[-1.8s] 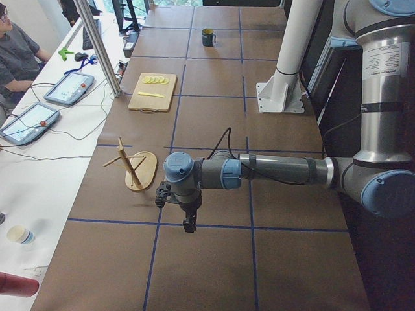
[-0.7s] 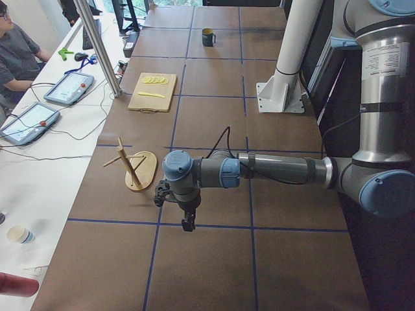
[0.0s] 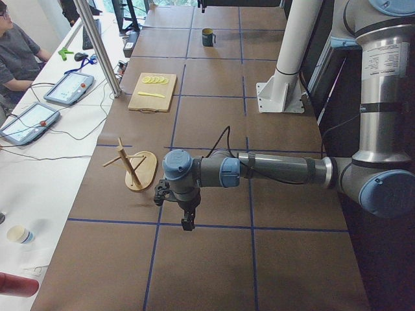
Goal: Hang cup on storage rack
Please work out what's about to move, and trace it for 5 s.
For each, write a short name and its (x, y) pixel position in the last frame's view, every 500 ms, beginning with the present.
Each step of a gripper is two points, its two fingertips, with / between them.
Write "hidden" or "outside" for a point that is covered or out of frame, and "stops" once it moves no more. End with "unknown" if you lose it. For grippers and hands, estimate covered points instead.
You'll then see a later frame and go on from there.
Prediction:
dark teal cup: (208, 38) (208, 38) (208, 38) (208, 38) (208, 38) (207, 37) (201, 39) (194, 43) (199, 61) (204, 79) (207, 87)
robot's right gripper: (203, 11)/(199, 6) (203, 20)/(198, 15) (206, 25)/(200, 20) (208, 31)/(203, 26) (207, 33)/(203, 30) (204, 31)/(204, 31) (198, 27)/(198, 27) (192, 35)/(192, 34) (198, 56)/(198, 56) (203, 74)/(203, 73) (207, 80)/(208, 79)

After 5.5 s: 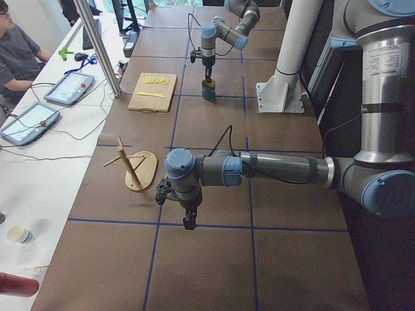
robot's left gripper: (194, 226)/(199, 204) (194, 226)/(198, 204) (192, 224)/(197, 201) (182, 217)/(189, 195) (177, 211)/(185, 191) (172, 207)/(181, 187) (167, 190)/(180, 171) (171, 153)/(188, 141) (178, 124)/(195, 116) (191, 108)/(206, 102) (203, 99)/(217, 95)
robot's right gripper: (208, 81)/(208, 80) (205, 80)/(206, 75) (191, 61)/(192, 53) (180, 36)/(179, 29) (186, 15)/(183, 9) (205, 5)/outside (213, 3)/outside stops

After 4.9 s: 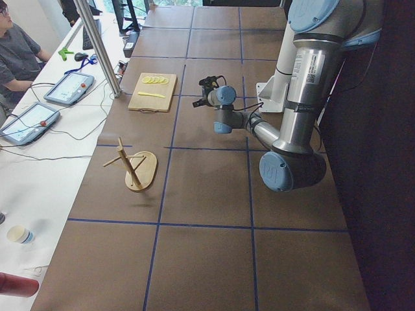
dark teal cup: (209, 90) (209, 90) (209, 90) (209, 88) (208, 86) (200, 79) (186, 77) (167, 76) (149, 76) (135, 81) (120, 98)
robot's left gripper: (202, 100)/(216, 95) (206, 98)/(219, 93) (208, 95)/(220, 91) (212, 93)/(217, 91) (213, 91)/(215, 90) (207, 84)/(209, 82) (196, 80)/(198, 76) (176, 74)/(176, 70) (159, 71)/(157, 68) (140, 76)/(137, 73) (126, 91)/(123, 89)

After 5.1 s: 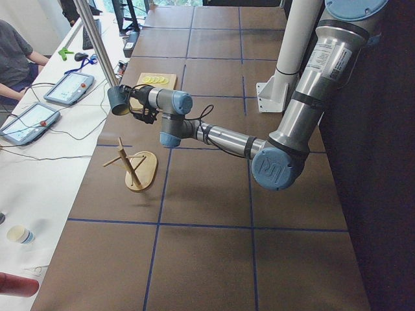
dark teal cup: (119, 100) (120, 118) (121, 129) (122, 138) (123, 142) stops
robot's left gripper: (125, 93)/(122, 91) (126, 111)/(122, 110) (128, 124)/(124, 124) (127, 132)/(124, 132) (130, 137)/(127, 137) (133, 139)/(125, 138) (143, 139)/(126, 136) (161, 138)/(145, 133) (174, 147)/(167, 129) (176, 167)/(181, 146) (168, 189)/(180, 172)

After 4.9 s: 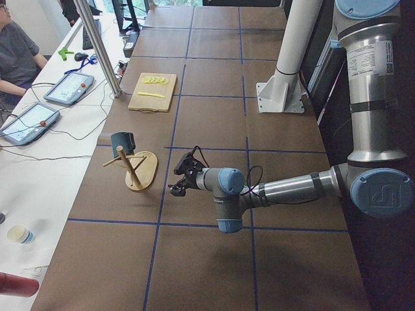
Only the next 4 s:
robot's left gripper: (171, 184)/(182, 167) (156, 216)/(170, 201) (155, 237)/(171, 223) (161, 242)/(176, 225) (184, 231)/(189, 209) (186, 228)/(191, 205) (187, 224)/(192, 201) (189, 224)/(194, 202) (194, 227)/(198, 204)

